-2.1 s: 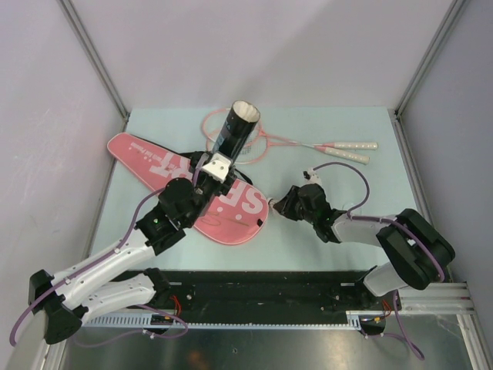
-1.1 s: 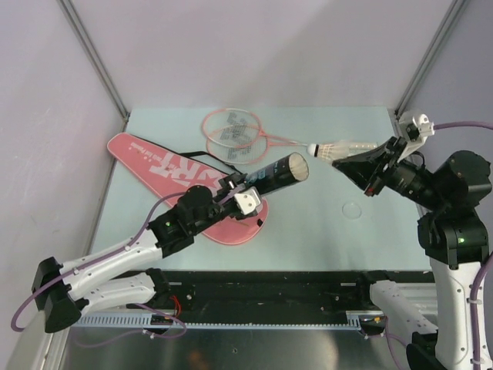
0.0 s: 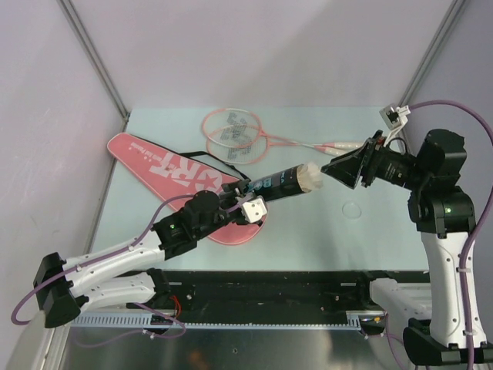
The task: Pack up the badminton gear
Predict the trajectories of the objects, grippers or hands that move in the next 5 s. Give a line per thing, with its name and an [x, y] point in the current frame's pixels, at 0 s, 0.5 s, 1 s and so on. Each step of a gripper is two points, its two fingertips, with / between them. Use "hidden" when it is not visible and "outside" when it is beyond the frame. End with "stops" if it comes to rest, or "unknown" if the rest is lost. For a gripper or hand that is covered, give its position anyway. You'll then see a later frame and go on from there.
black shuttlecock tube: [268, 185] [266, 186] [262, 180] [257, 168] [254, 163] [253, 162] [254, 163] [257, 168] [262, 175] [263, 178] [262, 181]
white shuttlecock: [307, 178] [298, 180] [289, 171] [284, 155] [278, 147] [277, 146] [279, 148] [284, 153] [291, 163] [291, 168] [292, 171]
clear round tube lid: [352, 210] [352, 210] [352, 210] [352, 210] [352, 210] [351, 210] [344, 200] [316, 158] [303, 165] [297, 168] [293, 173]
robot's left gripper: [250, 182]/[259, 202] [249, 182]/[259, 201] [240, 183]/[251, 202] [236, 170]/[250, 186] [231, 166]/[246, 182] [232, 166]/[247, 182] [234, 167]/[249, 183] [239, 169]/[253, 186] [243, 175]/[255, 192] [243, 177]/[254, 195] [242, 179]/[254, 197]
robot's right gripper: [323, 166]/[331, 160] [290, 183]/[300, 177] [268, 178]/[283, 172] [311, 164]/[331, 157] [345, 195]/[362, 203] [342, 206]/[349, 209] [333, 203]/[333, 203] [317, 160]/[317, 160] [300, 162]/[300, 162] [289, 170]/[289, 170] [286, 174]/[286, 174]

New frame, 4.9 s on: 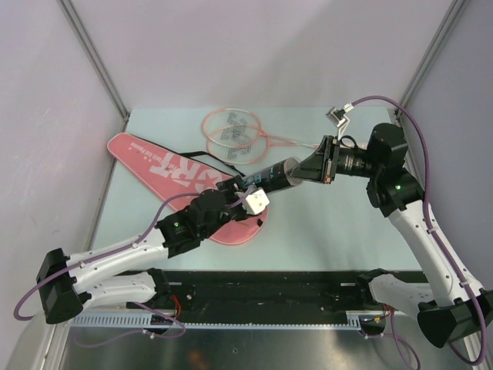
black shuttlecock tube: [263, 180] [255, 192] [246, 202] [246, 203] [255, 188] [272, 165] [334, 174] [361, 205] [370, 217] [403, 230] [424, 237]
clear round tube lid: [293, 171] [284, 184] [272, 191] [273, 190] [289, 167] [303, 125] [363, 112] [372, 149] hidden hidden [430, 183]
robot's left gripper: [243, 178]/[254, 196] [241, 187]/[251, 207] [231, 201]/[241, 220] [232, 202]/[242, 221] [238, 192]/[250, 210] [250, 160]/[267, 176] [342, 168]/[357, 171] [364, 202]/[379, 199] [367, 210]/[386, 208] [325, 186]/[346, 188] [199, 179]/[221, 179]
robot's right gripper: [286, 173]/[286, 173] [274, 186]/[274, 186] [258, 192]/[257, 192] [253, 189]/[251, 189] [281, 168]/[276, 164] [327, 139]/[340, 138] [369, 151]/[398, 163] [364, 163]/[393, 175] [358, 174]/[387, 185] [347, 160]/[375, 169] [258, 175]/[275, 170]

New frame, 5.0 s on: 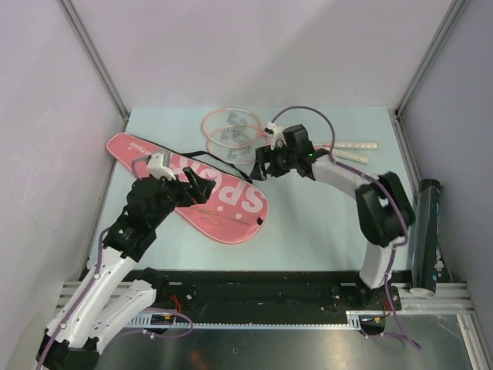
black shuttlecock tube: [426, 237] [431, 239] [436, 240] [441, 241] [442, 241] [442, 241] [442, 241] [442, 241] [442, 241] [442, 241] [419, 231]
pink racket bag: [194, 188] [194, 187] [199, 184] [204, 181] stops
robot's left gripper: [191, 183]/[214, 181] [192, 193]/[211, 182] [187, 202]/[207, 189] [186, 202]/[206, 189] [192, 202]/[212, 192] [233, 194]/[250, 192] [240, 197]/[253, 195] stops
robot's right gripper: [251, 177]/[266, 172] [231, 190]/[243, 181] [227, 185]/[240, 171] [237, 181]/[251, 169] [250, 182]/[268, 173] [375, 179]/[401, 178] [417, 208]/[443, 204] [416, 220]/[443, 215] [422, 226]/[449, 222] [429, 232]/[454, 228] [427, 227]/[446, 224]

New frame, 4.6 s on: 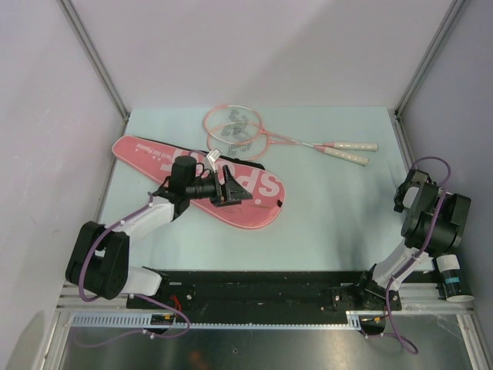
black shuttlecock tube: [442, 241] [410, 226] [388, 217] [382, 217] [376, 216] [370, 216] [369, 217] [372, 217] [370, 217] stops
pink racket bag: [206, 181] [206, 181] [206, 181] [206, 181] [206, 181] [206, 181] [205, 182] [203, 183] [201, 187] [200, 194] [197, 185]
robot's left gripper: [241, 201]/[252, 196] [240, 200]/[250, 195] [237, 197]/[247, 192] [237, 197]/[247, 191] [236, 197]/[246, 191] [232, 194]/[243, 189] [217, 189]/[232, 185] [199, 192]/[215, 183] [194, 190]/[207, 172] [203, 179]/[212, 156] [201, 176]/[203, 174]
robot's right gripper: [431, 232]/[450, 229] [422, 215]/[442, 213] [372, 204]/[392, 203] [369, 210]/[393, 211] [368, 202]/[395, 206] [328, 162]/[356, 161] [263, 166]/[279, 164] [244, 176]/[253, 169] [244, 174]/[244, 174] [233, 175]/[233, 175] [216, 192]/[216, 192]

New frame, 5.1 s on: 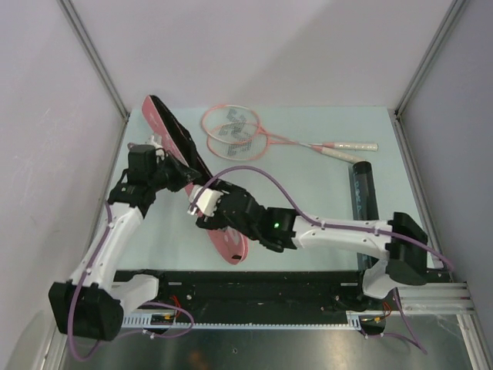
pink racket bag: [196, 180] [197, 194] [196, 204] [202, 212] [206, 217] [206, 219] [204, 217] [201, 215] stops
robot's left gripper: [199, 174]/[199, 174] [200, 193]/[200, 193] [200, 194]/[200, 194] [185, 198]/[201, 186] [179, 187]/[188, 173] [177, 194]/[183, 182] [180, 192]/[180, 192] [174, 190]/[174, 190] [174, 191]/[174, 191] [172, 191]/[172, 191] [174, 188]/[174, 188]
robot's right gripper: [210, 210]/[221, 186] [209, 181]/[224, 173] [195, 193]/[203, 189] [210, 194]/[210, 194] [207, 200]/[207, 200] [206, 202]/[206, 202] [206, 202]/[207, 201] [203, 204]/[218, 188] [198, 205]/[205, 197] [212, 186]/[214, 184] [232, 190]/[243, 186]

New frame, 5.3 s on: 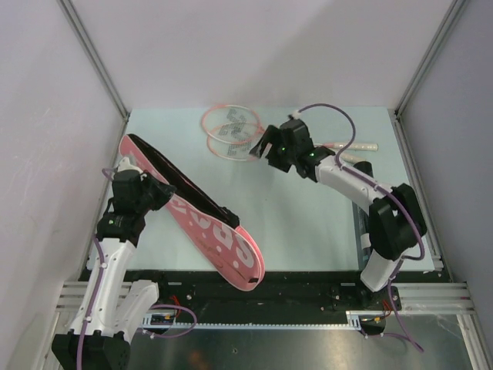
pink racket bag: [196, 212] [195, 212] [195, 213] [194, 215] [195, 215] [194, 215] [192, 210] [189, 205] [191, 202] [193, 196] [194, 187]
pink badminton racket: [277, 136] [277, 136] [277, 136] [277, 136] [278, 129] [275, 120] [262, 110] [249, 101] [247, 97] [237, 110] [225, 123]
robot's left gripper: [173, 187]/[173, 187] [172, 187]/[172, 187] [174, 187]/[174, 187] [174, 187]/[174, 187] [174, 188]/[174, 188] [174, 188]/[174, 188] [172, 181]/[172, 181] [174, 174]/[174, 174] [180, 172]/[180, 172] [181, 168]/[181, 168] [194, 155]/[194, 155]
robot's right gripper: [251, 153]/[268, 163] [284, 145]/[286, 154] [276, 127]/[276, 135] [278, 132]/[278, 140] [277, 134]/[277, 134] [282, 113]/[282, 114] [284, 59]/[284, 59] [248, 87]/[248, 87] [253, 82]/[253, 83] [238, 110]/[238, 111] [217, 132]/[217, 132]

